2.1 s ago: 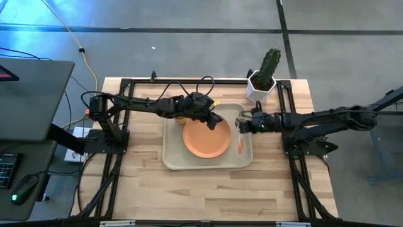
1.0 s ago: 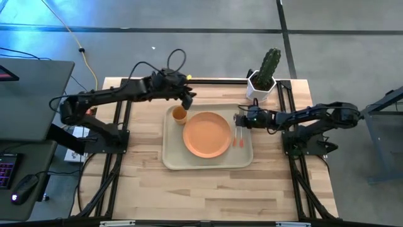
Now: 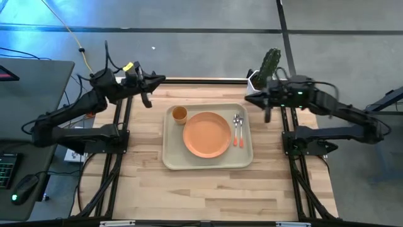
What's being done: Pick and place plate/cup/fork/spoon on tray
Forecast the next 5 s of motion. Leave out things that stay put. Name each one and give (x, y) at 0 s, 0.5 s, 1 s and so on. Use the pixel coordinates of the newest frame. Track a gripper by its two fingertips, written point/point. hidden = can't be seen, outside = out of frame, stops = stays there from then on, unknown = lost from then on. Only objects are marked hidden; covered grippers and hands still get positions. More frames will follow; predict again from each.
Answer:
robot's left gripper: (166, 76)/(166, 76) (163, 96)/(163, 96) (156, 104)/(156, 104) (159, 116)/(159, 116) (160, 119)/(160, 119) (161, 124)/(161, 124) (161, 130)/(161, 130) (160, 125)/(160, 126) (158, 122)/(158, 122) (159, 125)/(159, 125) (158, 125)/(158, 125)
robot's right gripper: (245, 99)/(245, 98) (260, 108)/(260, 107) (264, 113)/(264, 113) (255, 122)/(255, 122) (253, 128)/(253, 128) (253, 135)/(253, 135) (253, 138)/(253, 138) (254, 138)/(254, 138) (256, 137)/(256, 137) (256, 128)/(256, 128) (256, 124)/(256, 124)

